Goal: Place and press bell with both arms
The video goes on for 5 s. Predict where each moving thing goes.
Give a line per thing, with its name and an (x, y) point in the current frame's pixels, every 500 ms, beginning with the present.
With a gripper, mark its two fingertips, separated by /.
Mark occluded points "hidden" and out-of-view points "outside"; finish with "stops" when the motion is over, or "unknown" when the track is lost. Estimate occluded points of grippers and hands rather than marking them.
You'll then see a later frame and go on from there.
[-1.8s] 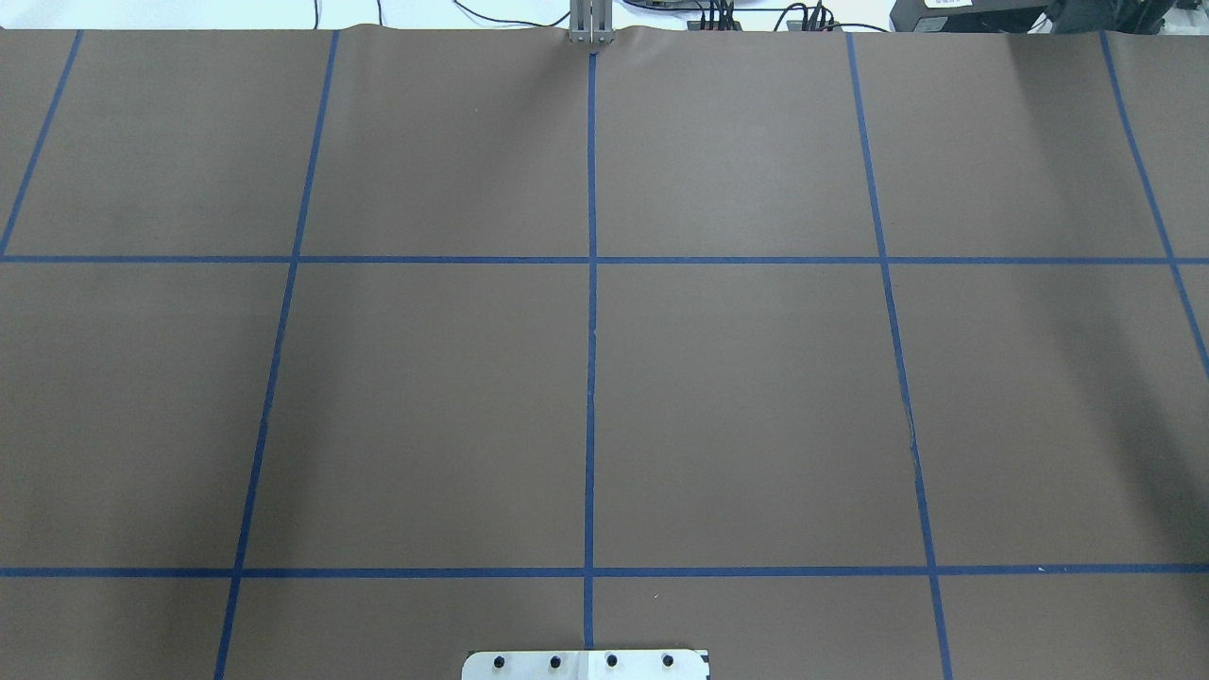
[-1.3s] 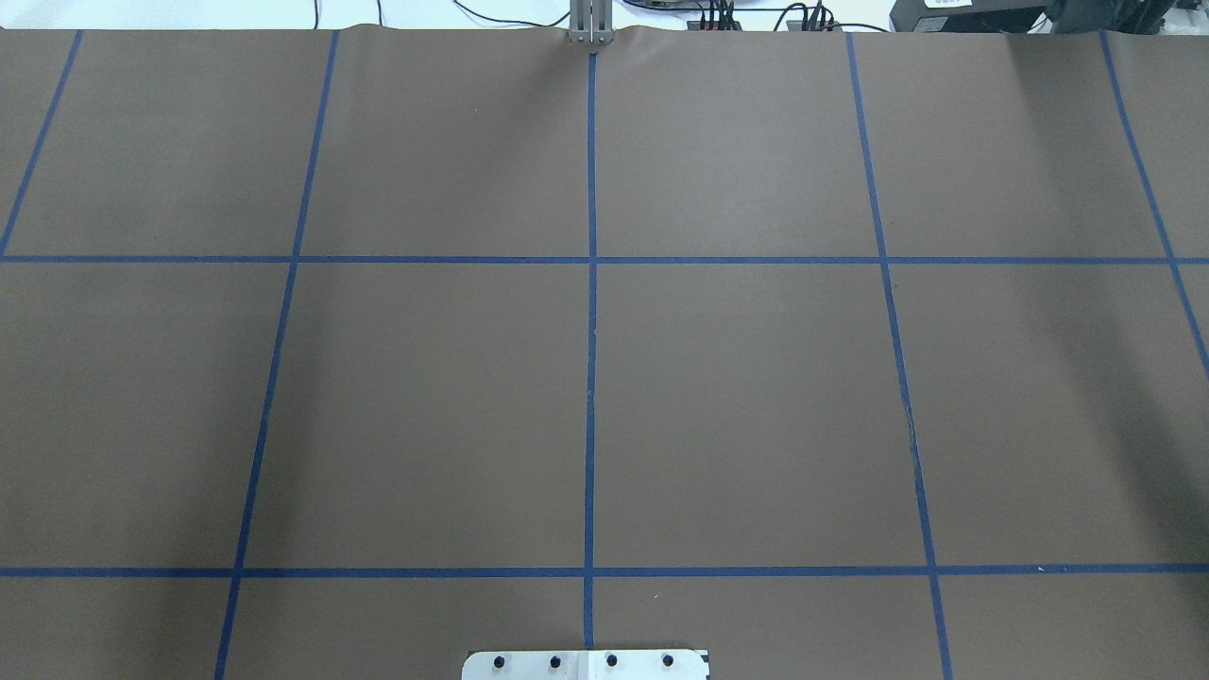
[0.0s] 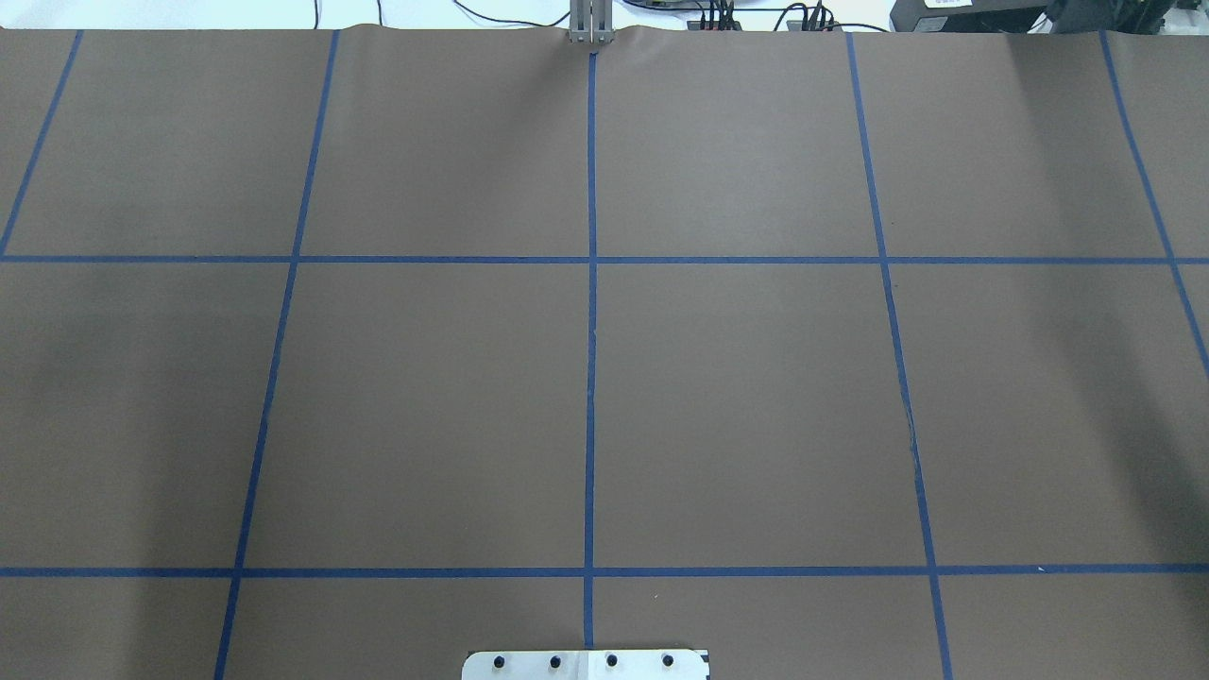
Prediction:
robot's right gripper: outside outside outside outside outside outside outside stops

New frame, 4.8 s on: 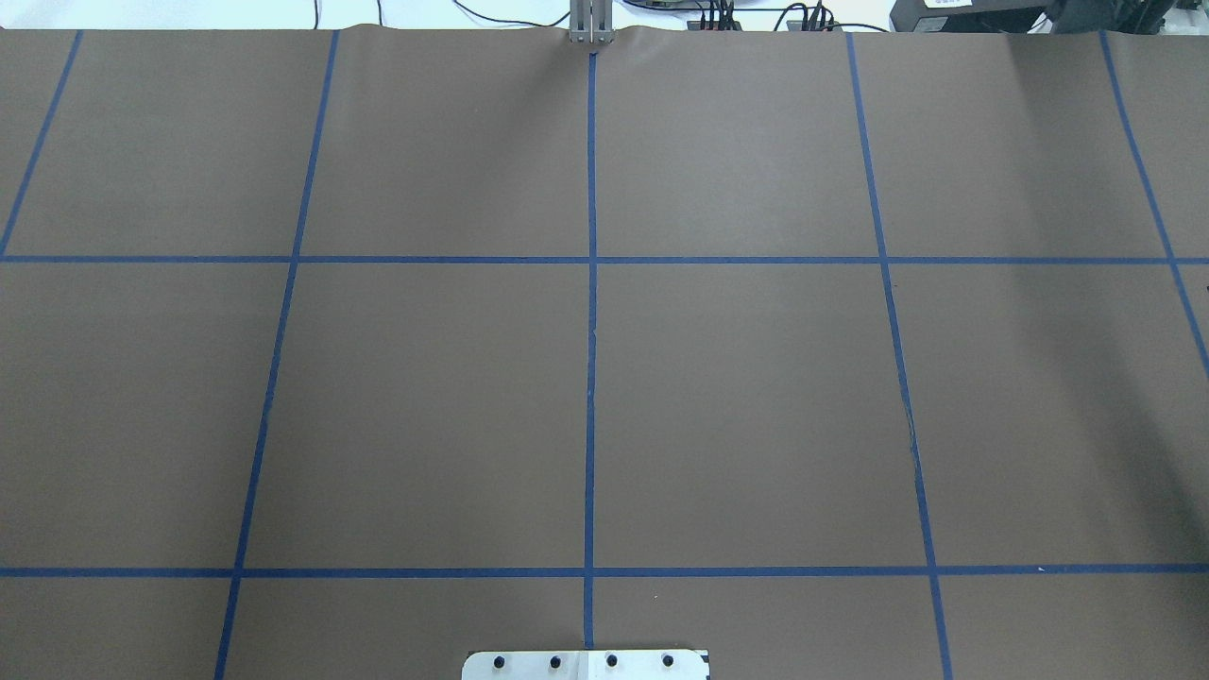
light blue call bell: hidden hidden hidden hidden hidden hidden (394, 308) (529, 325) (574, 339) (584, 348) (587, 353)
robot's left gripper: outside outside outside outside outside (114, 330)/(170, 316) (371, 320)/(427, 306) (511, 332)/(563, 321) (554, 351)/(603, 341) (560, 358)/(608, 350) (563, 360)/(611, 352)
robot's right gripper: (1207, 296)/outside (1207, 296)/outside (1206, 297)/outside (1206, 297)/outside (1204, 294)/outside (1199, 296)/outside (1183, 297)/outside (1174, 289)/outside stops

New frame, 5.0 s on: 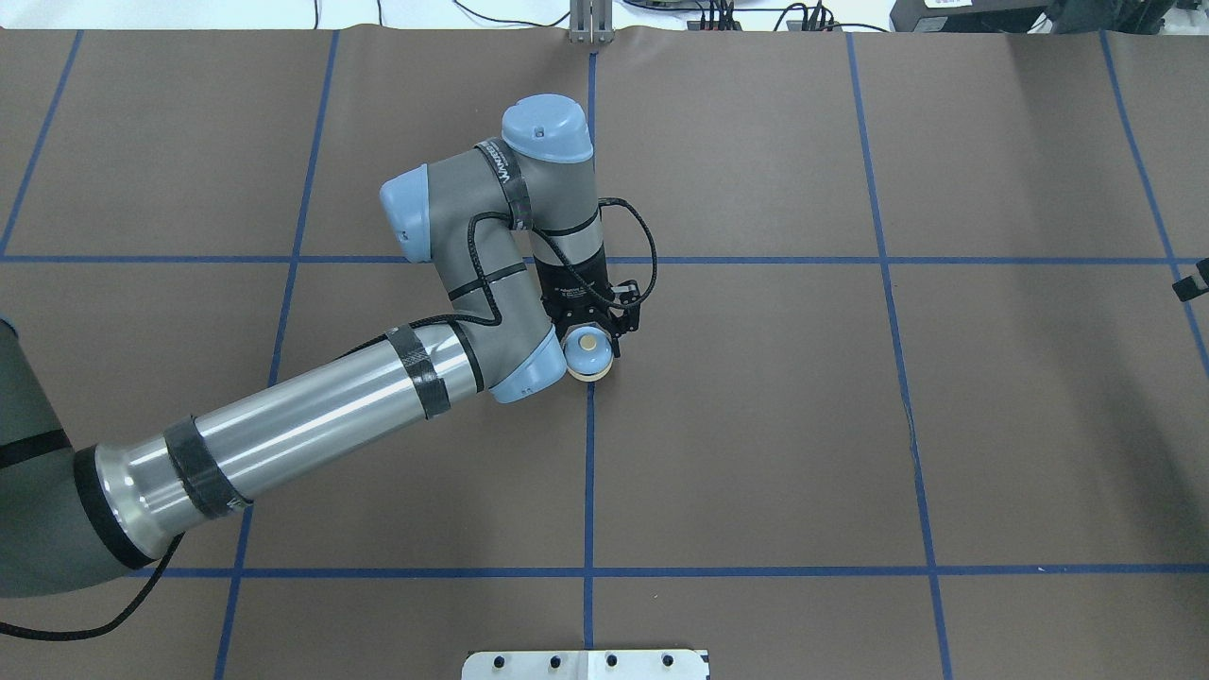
robot's left gripper: (563, 360)/(611, 352) (565, 364)/(613, 356) (566, 369)/(617, 361) (565, 365)/(625, 355) (546, 324)/(611, 307) (364, 340)/(436, 322) (221, 342)/(292, 328) (205, 344)/(277, 329) stops
robot's right gripper: (1173, 294)/outside (1174, 294)/outside (1173, 294)/outside (1154, 269)/outside (1038, 216)/(1101, 220) (791, 242)/(863, 253) (613, 314)/(668, 328) (607, 340)/(609, 340) (603, 352)/(603, 352) (596, 355)/(596, 355) (582, 354)/(582, 354)

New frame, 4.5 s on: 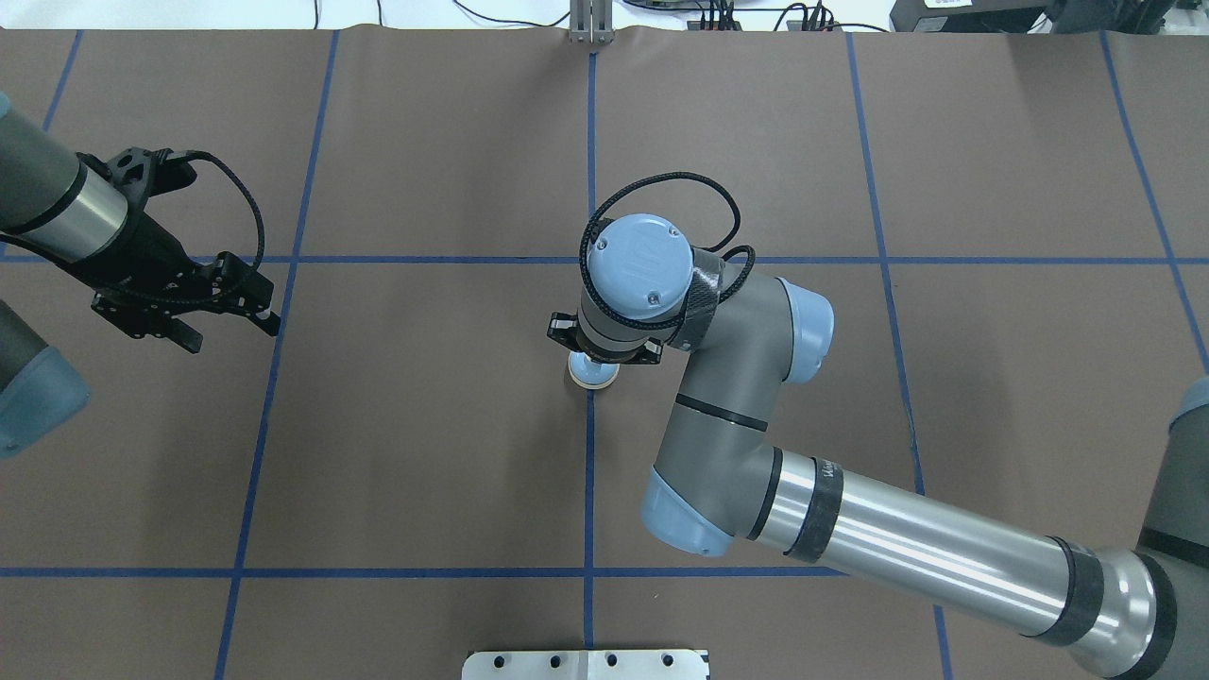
robot's left gripper: (203, 344)/(276, 329) (204, 343)/(276, 329) (201, 340)/(273, 325) (116, 312)/(185, 306) outside outside outside outside outside outside outside
robot's right gripper: (596, 355)/(596, 355) (582, 355)/(582, 355) (643, 335)/(643, 335) (831, 285)/(831, 285) (1079, 265)/(1094, 265) outside outside outside outside stops

